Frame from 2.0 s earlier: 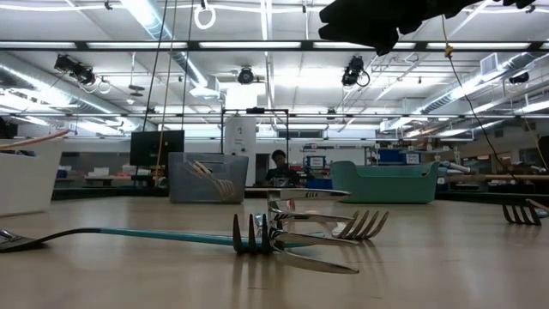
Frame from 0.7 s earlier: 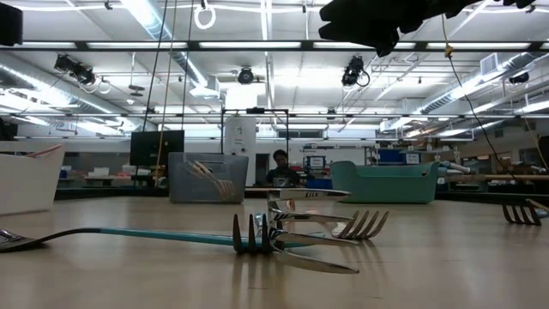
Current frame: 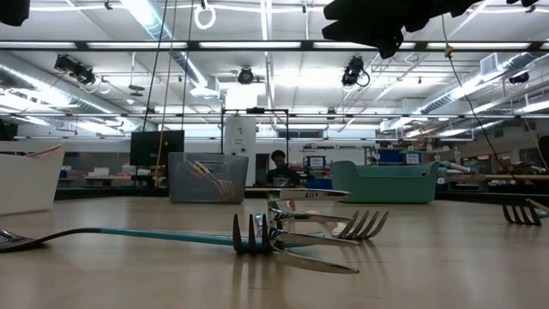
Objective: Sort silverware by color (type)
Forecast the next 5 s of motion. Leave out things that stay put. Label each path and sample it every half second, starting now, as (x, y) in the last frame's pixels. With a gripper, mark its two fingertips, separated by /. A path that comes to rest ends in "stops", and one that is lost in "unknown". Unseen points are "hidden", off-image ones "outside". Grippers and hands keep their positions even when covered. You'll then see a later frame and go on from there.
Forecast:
orange-handled utensil: (31, 155) (31, 155) (31, 155) (31, 155) (30, 154) (28, 147) (26, 139) (24, 131) (22, 140) hidden hidden
robot's right gripper: (326, 17)/(324, 36) (332, 5)/(328, 27) (333, 1)/(329, 24) (334, 1)/(329, 23) (334, 1)/(329, 23) outside/(330, 22) outside/(332, 20) outside/(334, 17) stops

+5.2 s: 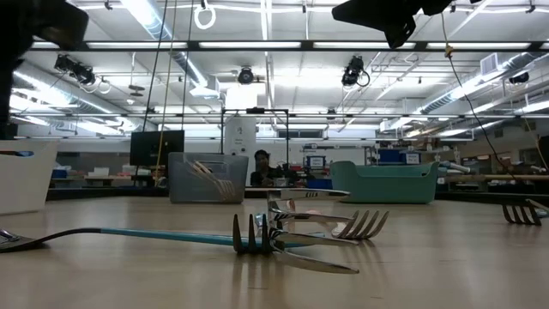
fork with salmon-pink handle: (290, 223) (290, 223) (290, 223) (290, 223) (290, 223) (290, 223) (290, 223) (279, 221) (271, 218) (300, 219) (308, 169)
fork with teal handle: (142, 233) (142, 233) (142, 233) (142, 233) (142, 233) (142, 233) (142, 233) (140, 233) (140, 233) (149, 233) (155, 230)
fork with teal handle: (256, 232) (256, 232) (256, 232) (256, 232) (256, 232) (256, 232) (256, 232) (247, 231) (241, 231) (257, 232) (268, 227)
robot's left gripper: outside (70, 140)/(72, 133) (113, 157)/(113, 149) (195, 146)/(188, 140) (284, 100)/(260, 104) (278, 141)/(242, 146) (331, 120)/(292, 129) (318, 198)/(276, 210) (301, 225)/(270, 233) (274, 235)/(272, 235) (285, 192)/(284, 192)
robot's right gripper: outside/(334, 17) outside/(335, 21) (345, 4)/(339, 29) (368, 18)/(361, 43) (406, 44)/(394, 71) (411, 49)/(407, 79) (394, 53)/(395, 77) (396, 52)/(395, 76) (396, 61)/(396, 83) stops

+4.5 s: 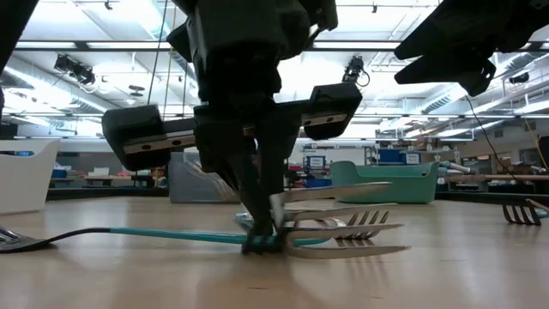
fork with salmon-pink handle: (300, 219) (308, 169) (287, 149) (309, 127) (364, 85) (386, 65) (390, 63) (413, 70) (407, 80) (401, 83) (385, 57)
fork with teal handle: (257, 232) (268, 227) (272, 226) stops
robot's left gripper: (274, 235)/(272, 235) (285, 192)/(284, 192) (249, 149)/(248, 149) (294, 118)/(293, 119) (347, 68)/(346, 69) (373, 35)/(371, 37) (372, 38)/(370, 40) (376, 33)/(363, 54) (352, 77)/(341, 88) (315, 138)/(309, 141) (336, 67)/(336, 62)
robot's right gripper: (395, 59)/(395, 82) (396, 59)/(396, 82) (380, 51)/(380, 72) (337, 55)/(341, 78) (325, 42)/(326, 67) (315, 8)/(314, 38) (314, 16)/(313, 24) (314, 29)/(314, 30) (315, 47)/(315, 47) (318, 36)/(318, 37) outside

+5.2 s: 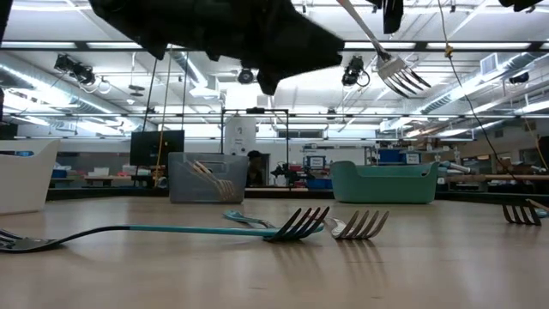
fork with salmon-pink handle: (377, 45) (369, 38) (349, 47) (329, 56) (309, 65) (223, 70) (110, 60) (58, 54) (36, 74) (22, 111) (20, 135)
robot's left gripper: (342, 57)/(344, 43) (347, 16)/outside (347, 7)/outside (349, 19)/(349, 18) (318, 52)/(318, 52) (247, 58)/(247, 57) (138, 56)/(138, 55) (26, 67)/(26, 66) outside outside outside
robot's right gripper: outside outside outside outside outside (336, 9)/(339, 34) (344, 12)/(345, 36) (346, 22)/(347, 45) stops

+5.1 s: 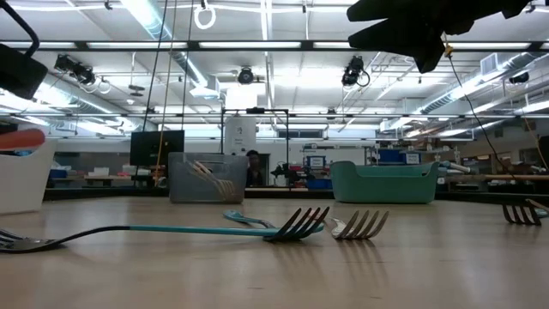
robot's left gripper: outside outside outside (43, 104)/(39, 95) (85, 120)/(81, 114) (154, 113)/(150, 108) (176, 104)/(170, 101) (179, 103)/(172, 101) (183, 103)/(176, 102) (183, 103)/(176, 101) (176, 108)/(170, 107)
robot's right gripper: (349, 20)/(350, 44) (349, 21)/(349, 45) (347, 22)/(348, 46) (346, 23)/(347, 47) (346, 22)/(347, 47) (364, 80)/(370, 99) (484, 157)/(486, 165) outside outside outside outside

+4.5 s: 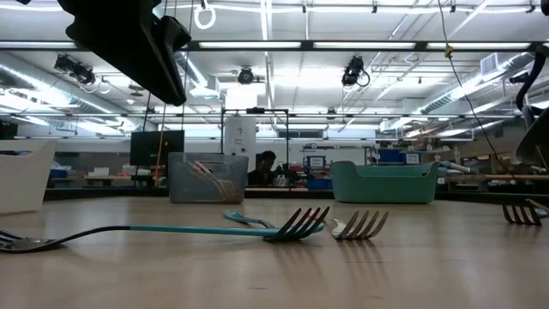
fork with pale teal handle: hidden hidden (528, 194) (523, 191) (513, 186) (482, 185) (432, 165) (412, 161) (394, 150) (375, 137) (377, 148)
robot's left gripper: (183, 103)/(176, 101) (176, 108)/(170, 107) (148, 124)/(141, 125) (168, 116)/(161, 118) (178, 113)/(171, 115) (178, 113)/(172, 115) (178, 113)/(172, 115) (183, 110)/(177, 112) stops
robot's right gripper: outside outside outside outside (527, 187)/(527, 187) (478, 187)/(478, 188) (425, 164)/(425, 164) (404, 159)/(404, 159) (391, 150)/(391, 150) (364, 132)/(364, 132) (370, 143)/(370, 143)

